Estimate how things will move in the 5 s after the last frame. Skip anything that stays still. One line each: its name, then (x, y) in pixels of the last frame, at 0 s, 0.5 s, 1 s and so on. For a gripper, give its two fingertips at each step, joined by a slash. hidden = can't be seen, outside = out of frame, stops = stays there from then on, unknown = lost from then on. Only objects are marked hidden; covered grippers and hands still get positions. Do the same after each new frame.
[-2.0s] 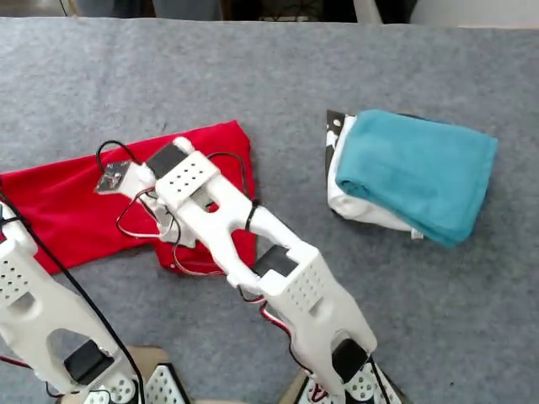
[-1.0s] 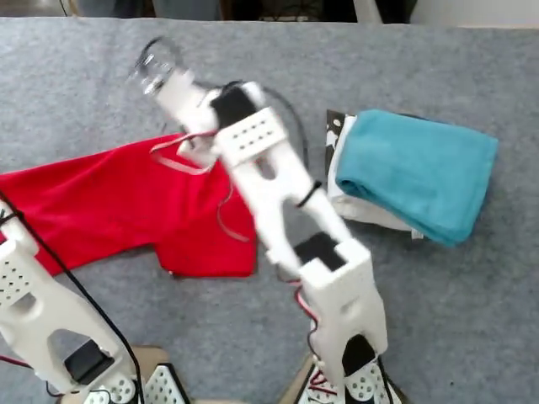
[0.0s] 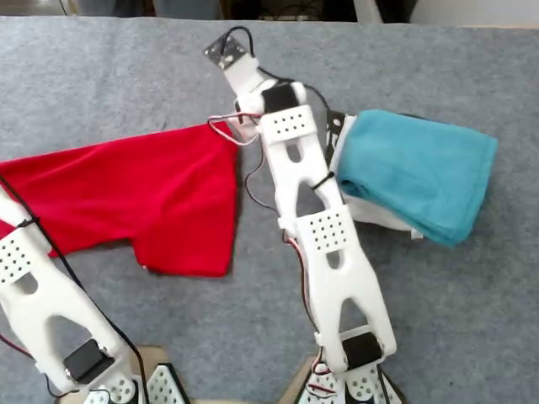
right gripper: (249, 142)/(264, 136) (221, 160)/(233, 151) (233, 166)/(244, 157) (203, 185)/(214, 171) (183, 247)/(190, 226) (179, 272)/(184, 253) (183, 255)/(187, 243) (191, 231)/(196, 222) (191, 210)/(197, 199) (190, 189)/(199, 176) (188, 198)/(197, 182)

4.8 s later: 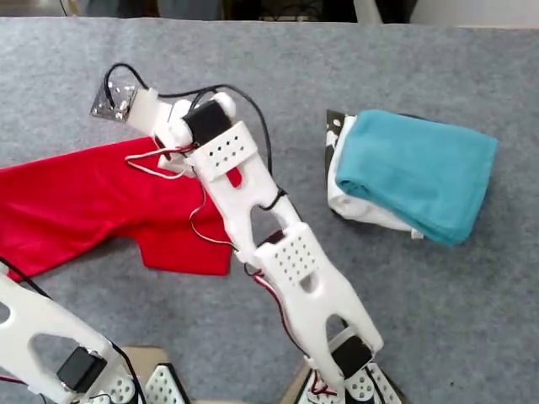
red shirt: (121, 203) (121, 203) (121, 203) (121, 204) (121, 204) (121, 206) (119, 205) (116, 202) (113, 199) stops
right gripper: (190, 176)/(200, 162) (186, 230)/(194, 213) (182, 272)/(188, 254) (182, 267)/(187, 253) (179, 277)/(186, 259) (180, 276)/(184, 265) (178, 249)/(181, 241) (175, 217)/(178, 209) (173, 184)/(175, 177) (179, 185)/(185, 173) (185, 187)/(195, 170)

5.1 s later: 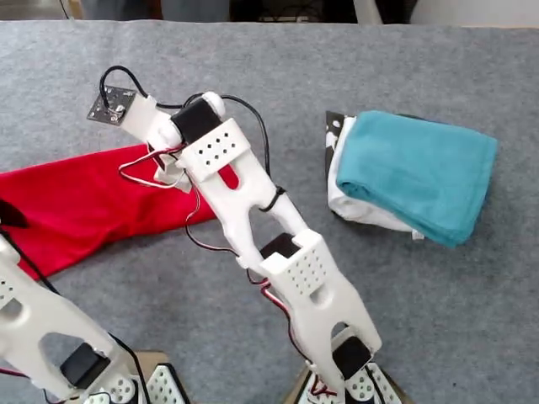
red shirt: (112, 197) (112, 197) (113, 199) (131, 192) (150, 186) (168, 179) (170, 181) (172, 183) (172, 183) (172, 183) (177, 183)
left gripper: (28, 226)/(4, 242) (18, 222)/(2, 237) (7, 229)/(3, 233) (71, 208)/(66, 210) (135, 187)/(129, 187) (199, 166)/(192, 164) (225, 162)/(212, 161) (237, 152)/(214, 153) (45, 132)/(29, 140) (26, 184)/(10, 192) (27, 184)/(11, 192)
right gripper: (186, 187)/(197, 169) (186, 187)/(197, 169) (186, 187)/(197, 169) (241, 161)/(256, 147) (297, 136)/(316, 125) (352, 110)/(375, 103) (351, 110)/(374, 103) (350, 110)/(373, 103) (264, 140)/(289, 129) (195, 194)/(224, 187) (223, 203)/(255, 193)

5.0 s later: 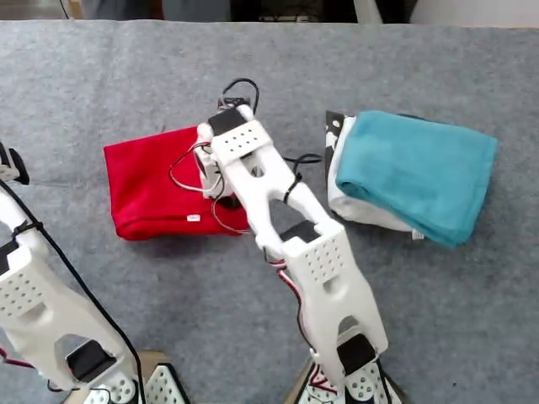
red shirt: (177, 183) (178, 183) (172, 182) (164, 180) (164, 179) (168, 172) (176, 157) (276, 141) (377, 143) (404, 152) (412, 163)
left gripper: (27, 184)/(11, 192) (113, 167)/(92, 171) (126, 179)/(105, 179) (95, 164)/(76, 166) (62, 152)/(44, 158) (48, 157)/(32, 164) (45, 159)/(29, 167) (40, 161)/(24, 169) (44, 164)/(28, 171) (72, 184)/(55, 189) (105, 208)/(87, 211)
right gripper: (223, 203)/(255, 193) (225, 177)/(263, 166) (220, 171)/(261, 159) (206, 180)/(246, 167) (196, 185)/(236, 176) (197, 178)/(229, 174) (208, 159)/(219, 155) (291, 132)/(301, 130) (418, 145)/(426, 146) (444, 163)/(457, 167) (444, 182)/(461, 186)

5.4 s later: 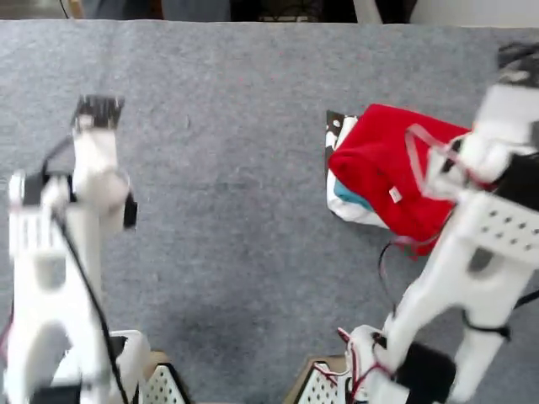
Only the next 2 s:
left gripper: (131, 228)/(112, 229) (111, 301)/(98, 297) (104, 254)/(87, 247) (121, 277)/(110, 272) (132, 290)/(124, 287)
right gripper: (444, 196)/(465, 202) (379, 254)/(398, 253) (359, 258)/(371, 257) (361, 270)/(371, 270) (363, 278)/(371, 278)

